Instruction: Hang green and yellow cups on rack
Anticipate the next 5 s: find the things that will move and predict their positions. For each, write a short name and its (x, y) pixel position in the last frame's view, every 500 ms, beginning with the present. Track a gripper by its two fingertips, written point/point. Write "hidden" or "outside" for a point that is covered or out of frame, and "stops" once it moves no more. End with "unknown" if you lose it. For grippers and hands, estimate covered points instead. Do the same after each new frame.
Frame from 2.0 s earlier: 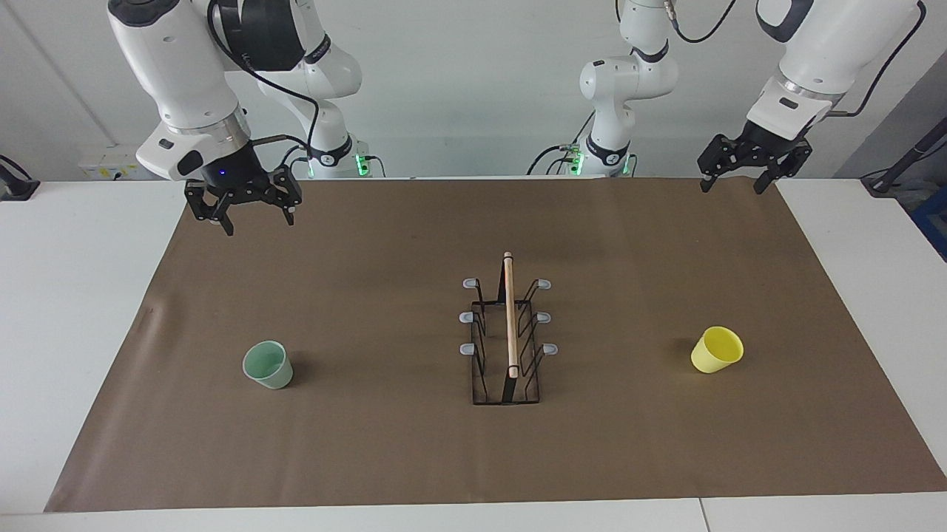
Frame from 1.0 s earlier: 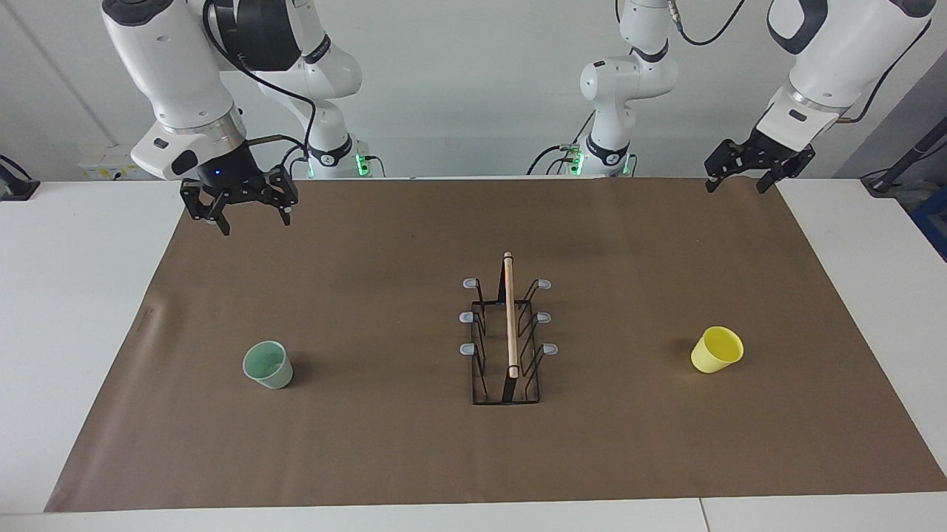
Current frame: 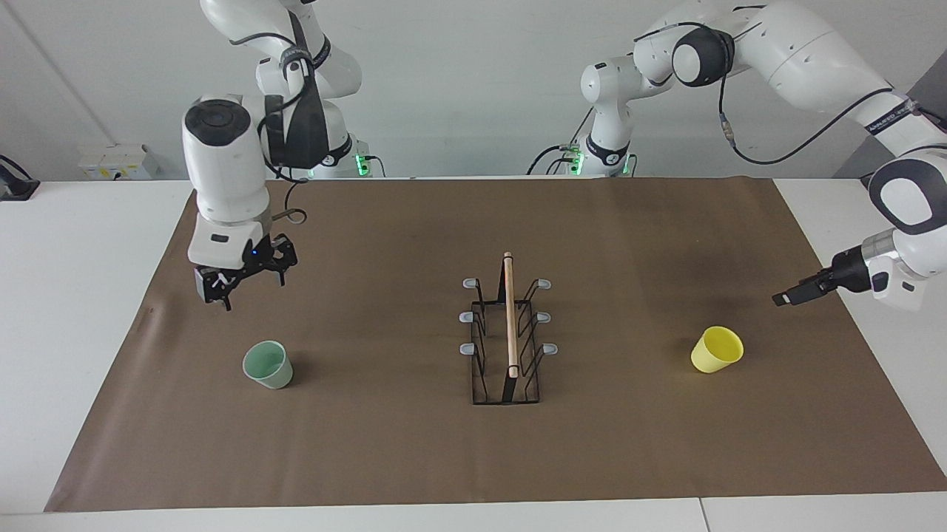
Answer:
green cup: (268, 365) (268, 365) (268, 365) (268, 365) (268, 365) (268, 365) (268, 365) (268, 365) (266, 364) (252, 360) (246, 361)
robot's left gripper: (778, 300)/(803, 285) (790, 315)/(778, 285) (784, 305)/(752, 275) (759, 319)/(723, 293) (745, 334)/(706, 311) (744, 341)/(703, 319) (743, 346)/(702, 324) (747, 355)/(705, 334) (738, 363)/(696, 342) (731, 366)/(689, 345) (727, 368)/(697, 354)
robot's right gripper: (228, 306)/(277, 284) (256, 343)/(286, 312) (260, 348)/(276, 313) (307, 360)/(308, 323) (318, 371)/(317, 335) (320, 375)/(316, 340) (297, 382)/(289, 347) (294, 382)/(283, 348) (282, 386)/(269, 352) (265, 390)/(251, 358) (260, 388)/(249, 369)

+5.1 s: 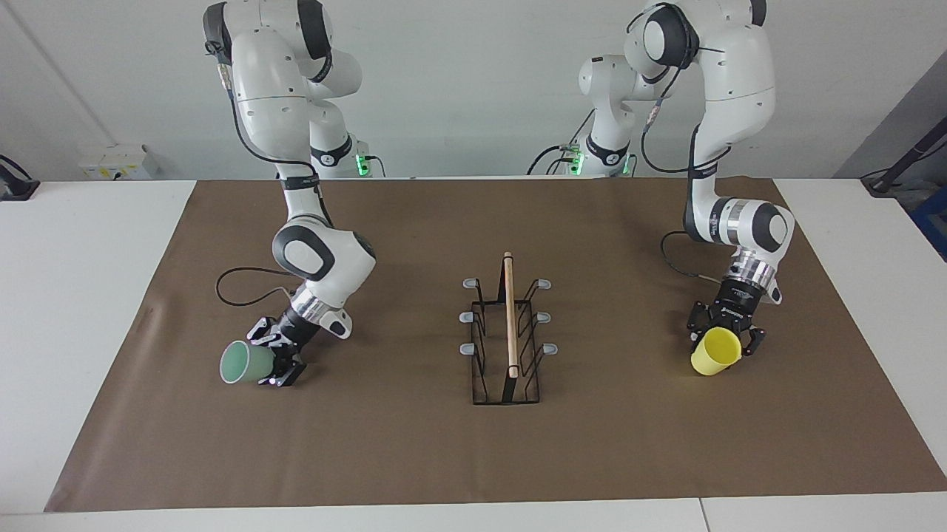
green cup: (246, 362) (248, 354) (279, 330) (323, 313) (361, 301) (374, 292) (378, 289) (421, 285) (460, 283) (467, 286) (471, 292)
yellow cup: (716, 350) (719, 356) (718, 358) (714, 352) (724, 338) (734, 320) (718, 305) (692, 291) (682, 283) (678, 282) (672, 280)
robot's left gripper: (727, 368)/(697, 354) (740, 375)/(707, 359) (739, 381)/(711, 363) (728, 377)/(713, 356) (740, 359)/(736, 339) (749, 341)/(753, 320) (728, 327)/(737, 302) (696, 307)/(705, 279) (693, 302)/(701, 275) stops
robot's right gripper: (260, 388)/(248, 369) (256, 383)/(247, 364) (290, 360)/(290, 340) (331, 338)/(340, 316) (371, 326)/(386, 303) (387, 320)/(400, 293) (391, 308)/(404, 279) (444, 301)/(461, 275) (464, 303)/(481, 278) (475, 302)/(492, 279) (480, 310)/(496, 288)

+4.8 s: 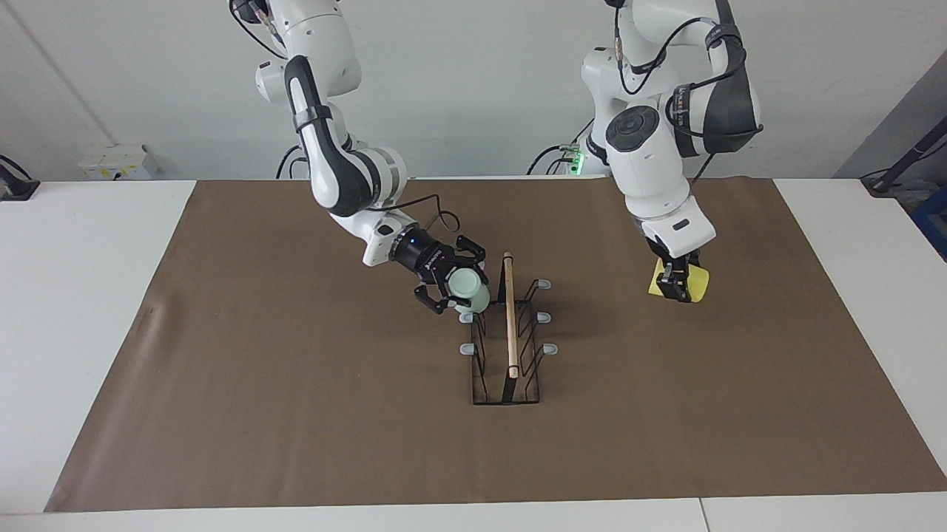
yellow cup: (679, 281) (660, 279) (650, 279) (636, 277) stops
robot's left gripper: (687, 299)/(696, 271) (671, 298)/(679, 271) (660, 296)/(667, 269) (644, 294)/(653, 268) stops

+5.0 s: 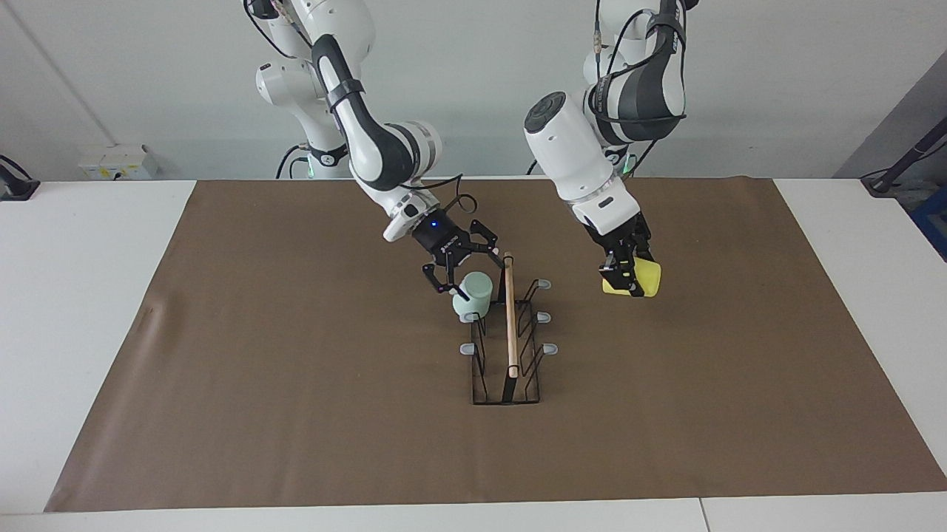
yellow cup: (632, 276) (619, 279) (598, 278) (578, 276) (564, 270) (558, 274) (551, 275) (546, 280) (537, 297) stops
robot's left gripper: (641, 294)/(650, 268) (625, 296)/(636, 270) (606, 295)/(618, 270) (582, 294)/(595, 269) (567, 283)/(580, 259) (564, 289)/(577, 265) (555, 288)/(568, 265) (548, 288)/(563, 261) (547, 286)/(565, 254) (616, 304)/(628, 269) (683, 327)/(690, 290)
robot's right gripper: (471, 299)/(503, 268) (449, 303)/(481, 274) (403, 326)/(428, 299) (320, 334)/(335, 305) (277, 319)/(283, 285) (224, 289)/(231, 251) (220, 263)/(241, 223) (232, 227)/(272, 195) (243, 214)/(291, 190) (223, 219)/(274, 199) (211, 222)/(265, 212)

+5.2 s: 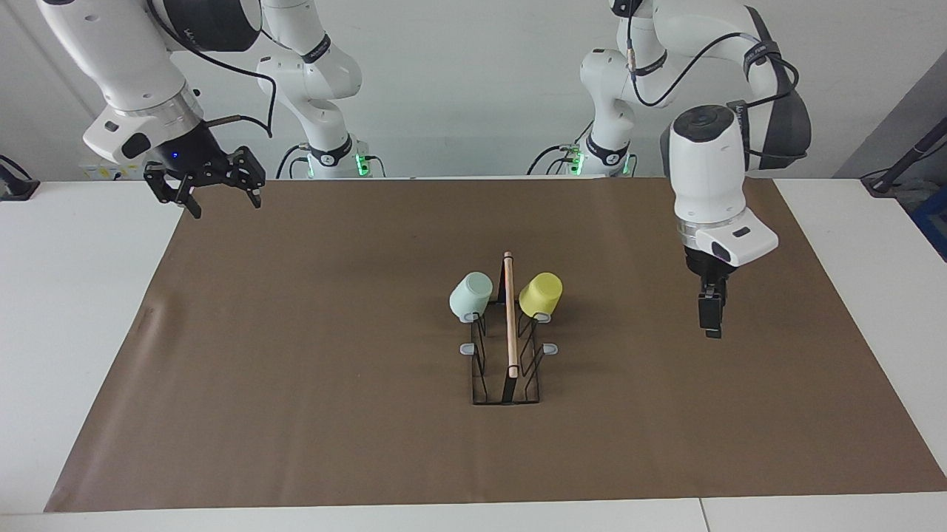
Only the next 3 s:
robot's left gripper: (715, 334)/(720, 298) (761, 333)/(768, 300) (749, 304)/(771, 280) (721, 234)/(767, 226) (714, 187)/(764, 184) (715, 189)/(764, 188) (705, 186)/(755, 186)

